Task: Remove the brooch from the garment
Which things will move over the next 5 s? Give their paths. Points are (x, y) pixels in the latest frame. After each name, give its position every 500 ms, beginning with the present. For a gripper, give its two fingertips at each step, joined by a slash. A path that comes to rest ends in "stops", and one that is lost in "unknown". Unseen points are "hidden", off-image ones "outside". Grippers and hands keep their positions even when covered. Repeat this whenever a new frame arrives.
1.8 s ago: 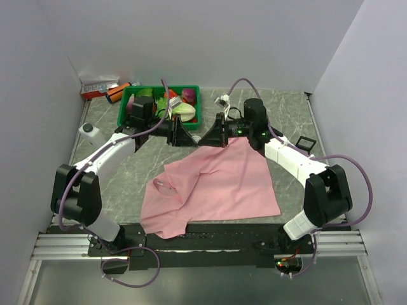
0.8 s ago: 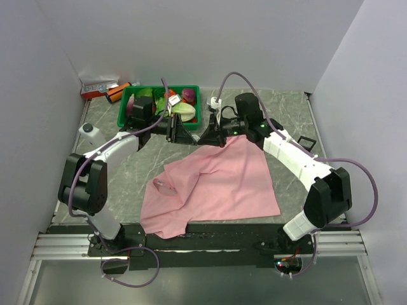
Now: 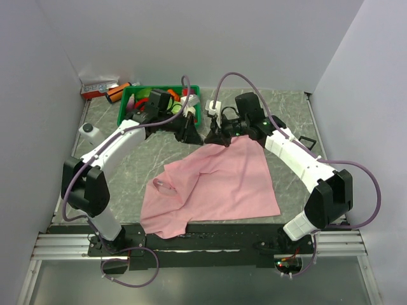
small round brooch: (203, 139) (201, 137) (216, 133) (261, 144) hidden hidden hidden hidden hidden hidden (303, 152)
pink T-shirt: (212, 187) (212, 187) (212, 187) (212, 187) (209, 179) (204, 170) (201, 167) stops
robot's left gripper: (203, 142)/(203, 143) (199, 140)/(201, 142) (179, 125)/(190, 138) (183, 142)/(190, 155) (177, 177)/(179, 189) (170, 152)/(177, 166) (180, 165)/(185, 179) (180, 166)/(186, 180) stops
robot's right gripper: (203, 142)/(203, 142) (201, 140)/(201, 140) (216, 135)/(216, 135) (263, 146)/(263, 146) (298, 158)/(298, 158) (306, 159)/(306, 159) (308, 155)/(308, 155) (306, 153)/(306, 153) (306, 150)/(306, 150) (304, 153)/(306, 150) (297, 155)/(302, 151)

